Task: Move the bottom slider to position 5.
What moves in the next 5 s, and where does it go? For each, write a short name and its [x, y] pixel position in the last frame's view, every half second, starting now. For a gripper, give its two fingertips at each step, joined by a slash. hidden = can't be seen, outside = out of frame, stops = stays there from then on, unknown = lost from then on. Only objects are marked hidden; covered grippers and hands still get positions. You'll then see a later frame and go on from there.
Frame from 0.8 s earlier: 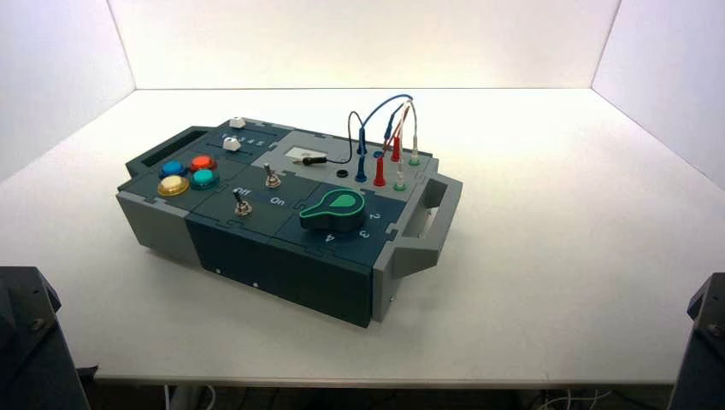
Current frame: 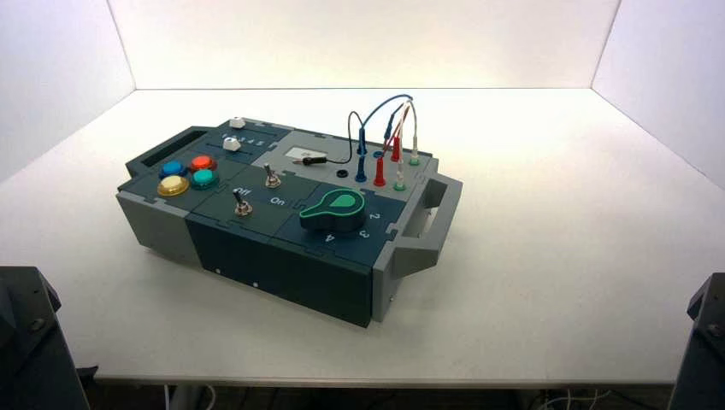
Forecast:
white slider knob: [231, 144] [231, 144] [231, 144] [231, 144] [231, 144] [231, 144] [234, 145] [238, 145] [245, 147] stops
robot's left gripper: outside outside [196, 73]/[196, 73] [216, 127]/[216, 127] [225, 135]/[225, 135] [229, 138]/[229, 138] [232, 141]/[232, 141] [237, 143]/[237, 143] [246, 146]/[246, 146] [248, 149]/[248, 149] [204, 78]/[204, 78]

